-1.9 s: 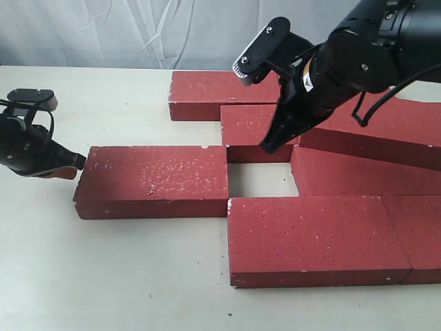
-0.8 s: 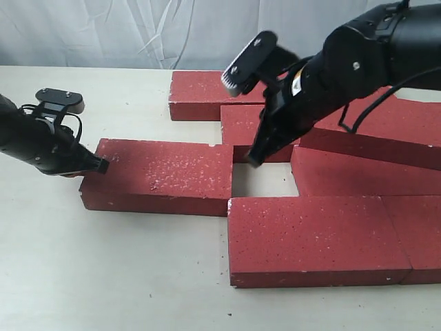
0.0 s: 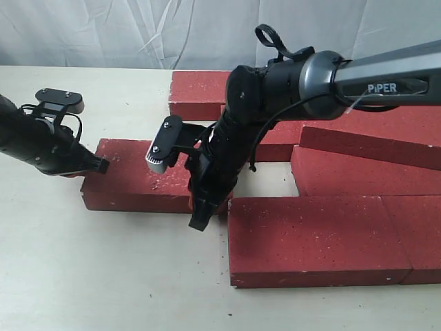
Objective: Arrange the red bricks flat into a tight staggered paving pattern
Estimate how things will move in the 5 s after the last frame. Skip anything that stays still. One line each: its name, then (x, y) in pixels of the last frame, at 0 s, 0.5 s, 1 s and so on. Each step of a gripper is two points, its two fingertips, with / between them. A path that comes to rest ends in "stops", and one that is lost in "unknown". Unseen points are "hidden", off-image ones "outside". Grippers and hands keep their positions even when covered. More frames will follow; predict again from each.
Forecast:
red brick with white speckles: (158, 177) (167, 179) (172, 179) (187, 179) (201, 179) (212, 179) (223, 179) (229, 179) stops
robot's left gripper: (97, 173)/(97, 173) (100, 177)/(100, 177) (103, 178)/(104, 178) (109, 176)/(109, 176) (129, 180)/(130, 180) (144, 184)/(144, 184) (157, 184)/(157, 185) (158, 184)/(158, 184) (141, 173)/(141, 173) (153, 138)/(153, 138) (224, 98)/(225, 98)
robot's right gripper: (192, 208)/(192, 208) (193, 194)/(193, 194) (234, 157)/(234, 157) (268, 118)/(268, 118) (266, 116)/(266, 116) (266, 116)/(266, 116) (266, 115)/(266, 115) (266, 115)/(266, 115) (266, 115)/(266, 115) (349, 64)/(349, 64) outside

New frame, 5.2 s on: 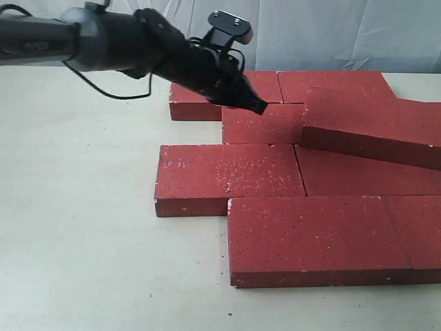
plain red brick: (380, 127) (380, 127) (373, 121) (286, 114) (198, 107) (111, 101) (87, 129) (82, 142) (81, 150) stops
robot's left gripper: (258, 101)/(258, 101) (291, 112)/(291, 113) (300, 116)/(300, 116) (246, 93)/(246, 93) (158, 106)/(158, 106) (49, 101)/(49, 101) (25, 129)/(25, 129) (9, 128)/(10, 128) (9, 129)/(9, 129) (54, 150)/(55, 151) (97, 183)/(97, 183)
robot's right gripper: outside outside (440, 123)/(440, 123) (386, 89)/(386, 89) (298, 76)/(298, 76) (182, 97)/(182, 97) (156, 118)/(156, 118) (152, 141)/(152, 141) (178, 129)/(178, 129) (207, 160)/(207, 160) (215, 141)/(215, 141)

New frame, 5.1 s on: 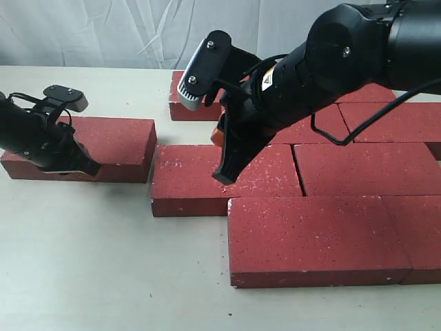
plain red brick: (81, 149) (81, 148) (81, 148) (81, 148) (86, 146) (93, 143) (93, 143) (93, 142) (94, 140) (94, 139) (95, 136)
robot's left gripper: (100, 177)/(100, 177) (94, 144)/(94, 144) outside (4, 149)/(4, 149) (28, 150)/(29, 150) (29, 145)/(29, 145) (25, 142)/(25, 142) (24, 142)/(25, 142) (24, 142)/(25, 142) (24, 142)/(25, 142) (34, 135)/(35, 135)
robot's right gripper: (215, 141)/(215, 141) (213, 138)/(213, 138) (206, 124)/(206, 124) (205, 124)/(205, 124) (195, 147)/(195, 147) (116, 159)/(116, 159) (125, 177)/(125, 177) (123, 170)/(123, 170) (126, 166)/(126, 166) (124, 165)/(124, 165) (150, 100)/(150, 100)

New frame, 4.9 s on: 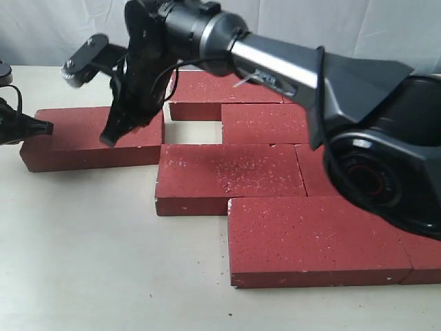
plain red brick: (94, 138) (96, 136) (96, 136) (98, 134) (99, 132) (101, 132) stops
robot's left gripper: (32, 136)/(32, 136) (36, 134)/(37, 134) (31, 127)/(31, 127) (38, 125)/(39, 125) (43, 123)/(43, 123) stops
robot's right gripper: (129, 128)/(129, 128) (182, 98)/(182, 98) (128, 157)/(128, 157) (133, 166)/(133, 166) (136, 155)/(136, 155) (136, 148)/(136, 148) (132, 143)/(132, 143) (165, 102)/(165, 102) (182, 121)/(182, 121) (177, 120)/(177, 120) (178, 119)/(178, 119)

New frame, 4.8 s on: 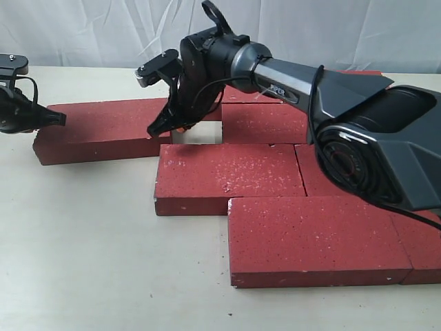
robot's left gripper: (46, 125)/(46, 125) (33, 124)/(34, 124) (36, 130)/(36, 130) (39, 131)/(39, 131) (39, 131)/(40, 131) (40, 131)/(40, 131) (40, 131)/(40, 131) (40, 131)/(40, 131) (40, 131)/(40, 131) (42, 132)/(42, 132) (46, 132)/(46, 132)
robot's right gripper: (180, 129)/(180, 129) (177, 114)/(177, 114) (175, 118)/(175, 118) (174, 126)/(174, 126) (168, 120)/(168, 120) (178, 113)/(178, 113) (173, 114)/(173, 114) (175, 120)/(175, 120) (172, 127)/(172, 127) (171, 123)/(171, 123) (177, 130)/(177, 130)

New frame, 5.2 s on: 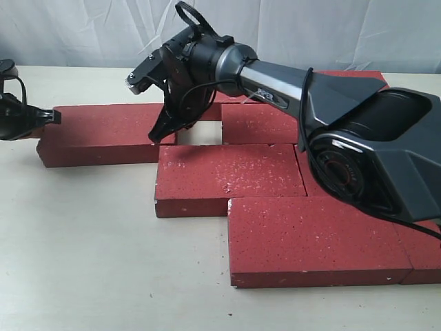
plain red brick: (108, 134) (110, 134) (142, 134) (157, 133) stops
robot's left gripper: (48, 133)/(48, 133) (50, 132)/(50, 132) (81, 129)/(81, 129) (95, 129)/(96, 129) (91, 124)/(91, 124) (104, 101)/(104, 101) (64, 91)/(64, 91) (3, 22)/(3, 22) outside outside outside
robot's right gripper: (184, 126)/(184, 126) (201, 105)/(201, 105) (240, 132)/(240, 132) (256, 108)/(256, 108) (255, 108)/(255, 108) (262, 96)/(262, 96) (403, 100)/(403, 100) outside outside outside outside

